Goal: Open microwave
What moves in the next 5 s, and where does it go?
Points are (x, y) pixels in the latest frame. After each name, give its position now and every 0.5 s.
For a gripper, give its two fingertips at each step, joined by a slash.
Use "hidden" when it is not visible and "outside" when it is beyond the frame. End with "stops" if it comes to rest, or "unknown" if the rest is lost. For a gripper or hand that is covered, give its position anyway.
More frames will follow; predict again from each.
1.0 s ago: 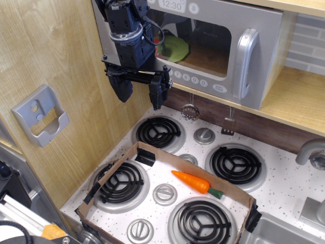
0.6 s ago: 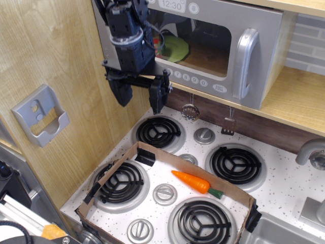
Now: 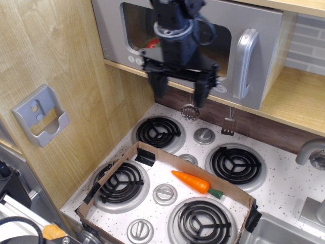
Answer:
grey microwave door: (182, 40) (182, 40) (182, 40) (182, 40) (182, 40) (175, 49) (166, 56) (168, 55) (170, 54) (170, 54) (162, 58)
black robot gripper: (160, 98)/(199, 107) (183, 84)/(221, 95) (202, 70)/(239, 81) (220, 69)/(255, 79) (227, 72)/(246, 78) (207, 90)/(228, 95) (162, 134)/(211, 141) (220, 131)/(268, 142) (278, 129)/(324, 143) (258, 101)/(296, 119) (234, 103)/(271, 120)

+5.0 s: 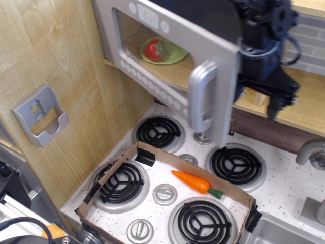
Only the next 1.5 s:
grey microwave door: (162, 58) (110, 78) (57, 83) (49, 81)
black robot gripper: (234, 103)/(271, 120) (150, 126)/(188, 138) (114, 138)/(150, 150) (112, 138)/(147, 150)

